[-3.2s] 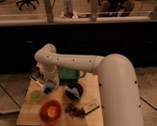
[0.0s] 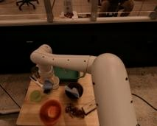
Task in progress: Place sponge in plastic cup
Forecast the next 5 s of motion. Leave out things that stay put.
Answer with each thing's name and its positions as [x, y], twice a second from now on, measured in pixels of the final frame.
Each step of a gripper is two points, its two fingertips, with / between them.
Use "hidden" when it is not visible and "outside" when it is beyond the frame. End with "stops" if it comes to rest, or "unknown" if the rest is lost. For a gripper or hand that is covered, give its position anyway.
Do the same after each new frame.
blue sponge: [48, 85] [42, 87] [38, 90] [36, 93] [35, 95] stops
robot's right gripper: [49, 85]/[48, 85] [43, 88]/[42, 88] [38, 91]/[37, 92] [36, 94]/[35, 95] [36, 96]/[32, 97] [41, 94]/[25, 100] [43, 94]/[23, 100] [43, 94]/[23, 100] [42, 93]/[23, 100] [42, 92]/[22, 98] [42, 92]/[22, 98]

